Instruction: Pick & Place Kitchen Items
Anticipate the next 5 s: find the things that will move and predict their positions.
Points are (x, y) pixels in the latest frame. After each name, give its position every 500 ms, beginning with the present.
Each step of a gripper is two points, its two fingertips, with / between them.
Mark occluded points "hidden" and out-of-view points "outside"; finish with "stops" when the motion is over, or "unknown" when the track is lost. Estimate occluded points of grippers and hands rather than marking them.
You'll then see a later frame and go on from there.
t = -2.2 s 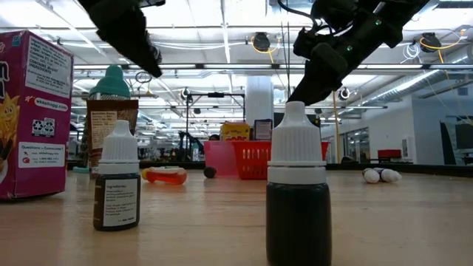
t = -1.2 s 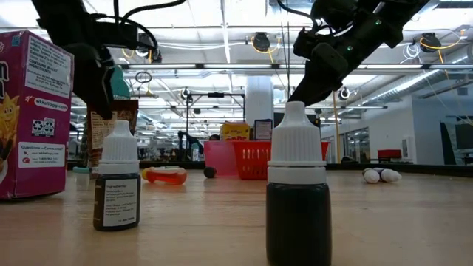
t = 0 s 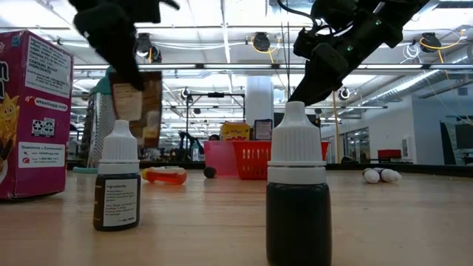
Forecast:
brown snack pouch: (137, 110) (176, 99) (214, 87) (239, 87) (242, 104) (246, 124) (253, 138) stops
purple dropper bottle: (387, 175) (387, 175) (387, 175) (387, 175) (387, 175) (387, 175) (387, 175) (387, 175) (384, 175) (380, 175) (375, 175)
robot's left gripper: (145, 91)/(145, 91) (192, 67)/(192, 67) (222, 73)/(222, 73) (237, 71)/(237, 71) (240, 88)/(240, 88) (245, 112)/(245, 112) (246, 105)/(251, 104) (234, 89)/(239, 85) (226, 82)/(229, 78) stops
robot's right gripper: (287, 111)/(289, 115) (287, 111)/(289, 115) (287, 111)/(288, 114) (284, 108)/(286, 112) (285, 108)/(286, 112) (284, 108)/(286, 112) (284, 108)/(286, 112) (307, 123)/(307, 127) (356, 131)/(355, 136) (379, 154)/(382, 155) (376, 175)/(382, 177)

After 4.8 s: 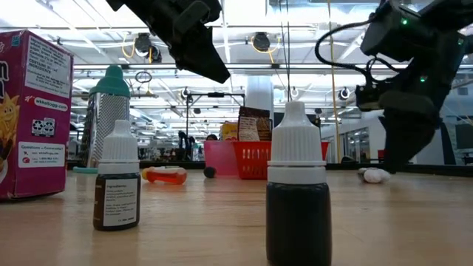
purple dropper bottle: (378, 175) (374, 174) (379, 174) (398, 175) (402, 175) (403, 175) (404, 175) (405, 175) (409, 166) (416, 150) (421, 137)
robot's right gripper: (384, 176)/(389, 177) (362, 166)/(369, 171) (366, 178)/(372, 180) (373, 188)/(375, 188) (364, 176)/(364, 176) (372, 150)/(372, 151) (413, 157)/(413, 160) (409, 170)/(412, 175) (399, 183)/(405, 186) (400, 180)/(401, 181) (419, 146)/(417, 149)

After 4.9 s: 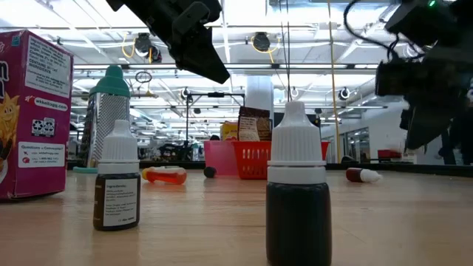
robot's right gripper: (410, 156)/(409, 158) outside outside outside outside outside outside (431, 137)/(423, 142) (380, 148)/(377, 151) (360, 169)/(360, 169) (357, 190)/(358, 188)

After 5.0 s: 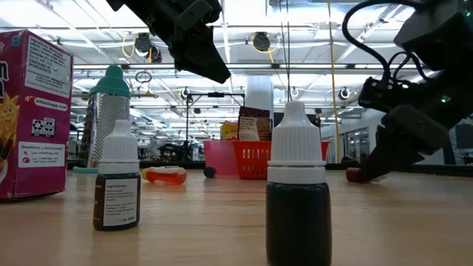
red dropper bottle: (364, 175) (365, 175) (380, 172) (417, 97) hidden hidden hidden hidden hidden hidden hidden
robot's left gripper: (226, 81)/(230, 77) (226, 81)/(230, 77) (226, 81)/(230, 77) (226, 81)/(230, 77) (226, 81)/(230, 77) (226, 81)/(230, 77) (226, 81)/(230, 77) (226, 81)/(230, 77) (226, 81)/(230, 77) (226, 81)/(230, 77) (198, 104)/(201, 102)
robot's right gripper: (357, 190)/(358, 188) (360, 192)/(361, 191) (369, 191)/(368, 190) (406, 114)/(396, 119) outside outside outside outside outside outside outside

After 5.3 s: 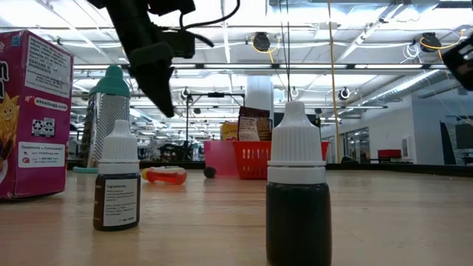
green dropper bottle: (163, 172) (163, 172) (163, 172) (164, 172) (164, 172) (172, 159) (191, 125) (231, 51) (245, 29) (269, 33) (282, 35)
robot's left gripper: (173, 117)/(175, 117) (162, 140)/(164, 141) (155, 166)/(157, 167) (158, 170)/(160, 172) (160, 171)/(162, 172) (162, 179)/(163, 179) (185, 127)/(185, 126) (227, 54)/(228, 52) (238, 33)/(239, 30) (265, 43)/(266, 40) (276, 43)/(277, 40)
robot's right gripper: outside (402, 46)/(387, 58) (367, 51)/(358, 60) (363, 53)/(355, 62) (363, 54)/(355, 62) (363, 54)/(355, 62) (353, 59)/(347, 66) (326, 29)/(321, 38) (307, 22)/(304, 33) (293, 35)/(291, 45) (285, 38)/(283, 48)

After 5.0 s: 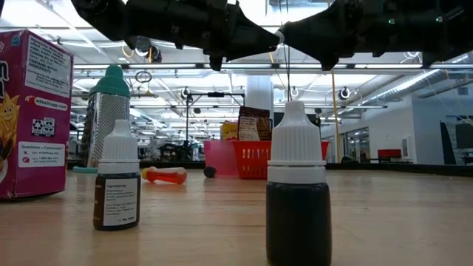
green dropper bottle: (282, 35) (282, 37) (280, 38) (301, 33) (403, 0) hidden hidden hidden hidden hidden hidden
robot's left gripper: (276, 43)/(277, 40) (275, 45)/(277, 43) (275, 49)/(276, 46) (267, 49)/(269, 46) (247, 58)/(248, 56) (248, 55)/(249, 53) (256, 25)/(258, 22) stops
robot's right gripper: (285, 38)/(283, 48) (282, 33)/(280, 41) (279, 40)/(278, 43) (293, 33)/(291, 36) outside outside outside outside outside outside outside

